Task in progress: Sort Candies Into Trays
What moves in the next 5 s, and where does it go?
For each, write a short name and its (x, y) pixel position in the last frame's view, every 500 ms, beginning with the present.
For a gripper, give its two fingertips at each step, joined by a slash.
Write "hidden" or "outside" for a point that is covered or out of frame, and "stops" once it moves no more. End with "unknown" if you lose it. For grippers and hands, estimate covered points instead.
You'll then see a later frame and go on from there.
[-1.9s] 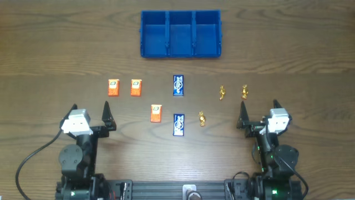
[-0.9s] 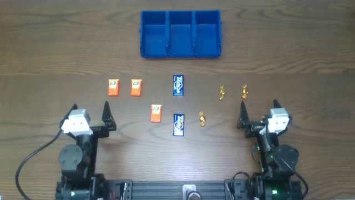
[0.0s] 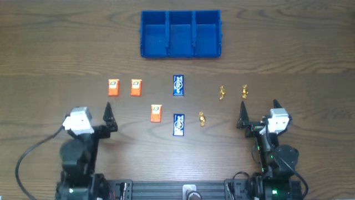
orange Tic Tac box: (113, 87) hidden hidden hidden hidden (157, 41) stops
robot's left gripper: (81, 101)/(111, 101) (100, 77)/(125, 78) (107, 84)/(126, 85) (113, 84)/(121, 84) (149, 11)/(158, 12) (144, 22)/(168, 23) (131, 75)/(154, 75) (132, 84)/(152, 84) (138, 84)/(146, 84) (146, 5)/(156, 5) (153, 24)/(166, 24)

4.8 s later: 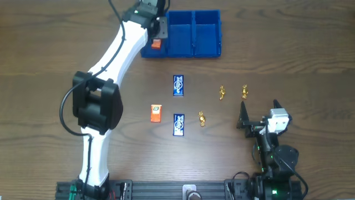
orange Tic Tac box: (156, 113) hidden hidden hidden hidden hidden hidden (153, 43) stops
robot's left gripper: (155, 24)/(163, 24) (144, 25)/(168, 25) (151, 96)/(174, 97) (151, 111)/(171, 111) (157, 112)/(165, 111) (154, 27)/(165, 26) (152, 23)/(161, 22) (132, 18)/(158, 15) (61, 84)/(95, 81) (80, 100)/(109, 99) (82, 101)/(111, 100)

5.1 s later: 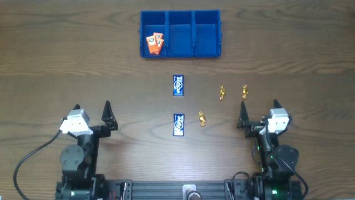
blue Eclipse mint pack: (179, 125) (179, 125) (179, 125) (179, 125) (179, 125) (179, 125) (178, 124) hidden hidden hidden (185, 44)
robot's right gripper: (244, 100)/(274, 99) (230, 101)/(257, 93) (209, 84)/(234, 81) (166, 123)/(193, 117) (167, 124)/(191, 123) (171, 121)/(185, 122) (173, 122)/(180, 122) (171, 53)/(180, 53) (176, 24)/(185, 23) (169, 25)/(194, 24) (158, 67)/(185, 63)

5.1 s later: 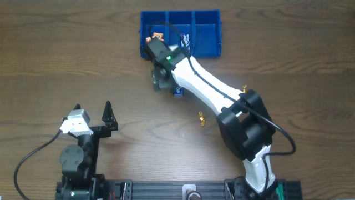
blue Eclipse mint pack: (178, 86) (178, 86) hidden hidden hidden (175, 42) stops
robot's right gripper: (161, 78)/(187, 75) (167, 85)/(188, 84) (175, 86)/(182, 86) (173, 26)/(183, 26) (177, 22)/(185, 22) (174, 34)/(195, 33) (189, 106)/(209, 104) (193, 115)/(211, 114) (199, 116)/(205, 116) (202, 69)/(206, 69) (204, 28)/(209, 28)

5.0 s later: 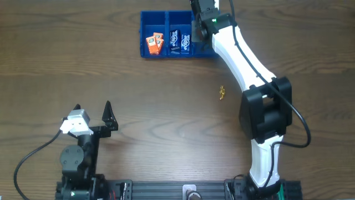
gold-wrapped candy: (222, 92) (222, 92) hidden hidden hidden hidden (203, 44) (203, 44) (203, 44) (203, 44) hidden
robot's right gripper: (204, 28)/(209, 28) (207, 46)/(229, 46) (213, 91)/(230, 93) (217, 89)/(224, 90) (210, 48)/(214, 48) (204, 20)/(213, 19) (228, 49)/(248, 52) (237, 89)/(253, 95) (238, 85)/(255, 88) (244, 87)/(249, 88) (211, 42)/(215, 42)

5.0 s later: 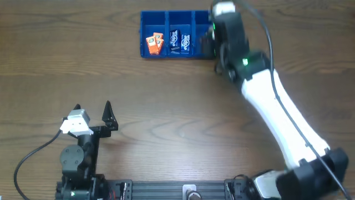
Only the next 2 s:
robot's right gripper: (211, 42)/(215, 42) (207, 13)/(214, 13) (229, 12)/(261, 13) (250, 100)/(283, 99) (246, 100)/(276, 100)

